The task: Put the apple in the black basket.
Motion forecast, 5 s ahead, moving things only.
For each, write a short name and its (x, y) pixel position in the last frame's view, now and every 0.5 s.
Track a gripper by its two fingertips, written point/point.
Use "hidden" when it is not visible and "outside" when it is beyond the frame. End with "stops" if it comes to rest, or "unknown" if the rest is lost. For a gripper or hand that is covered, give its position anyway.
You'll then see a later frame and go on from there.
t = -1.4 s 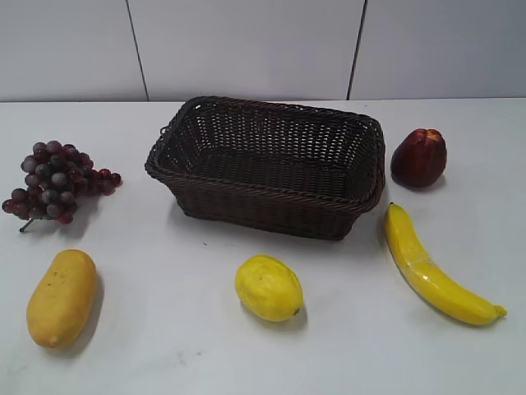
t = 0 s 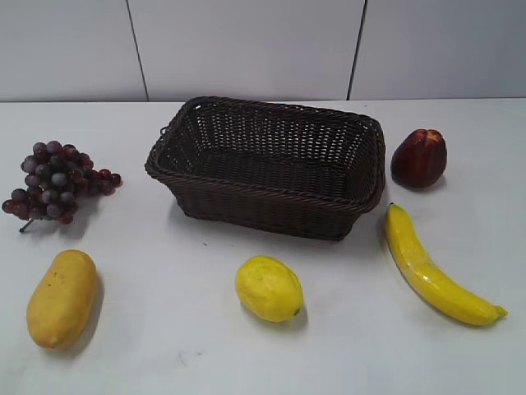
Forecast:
dark red apple: (419, 158) (419, 158) (419, 158) (402, 146) (362, 117) (322, 89) (295, 87) (289, 124) (284, 161) stops
robot's right gripper: outside (509, 77)/outside (444, 98)/(494, 92) (418, 146)/(462, 138) (414, 154)/(452, 148) (378, 45)/(418, 41) (271, 122)/(304, 104) (272, 164)/(305, 141) (303, 82)/(344, 57) (519, 3)/outside outside

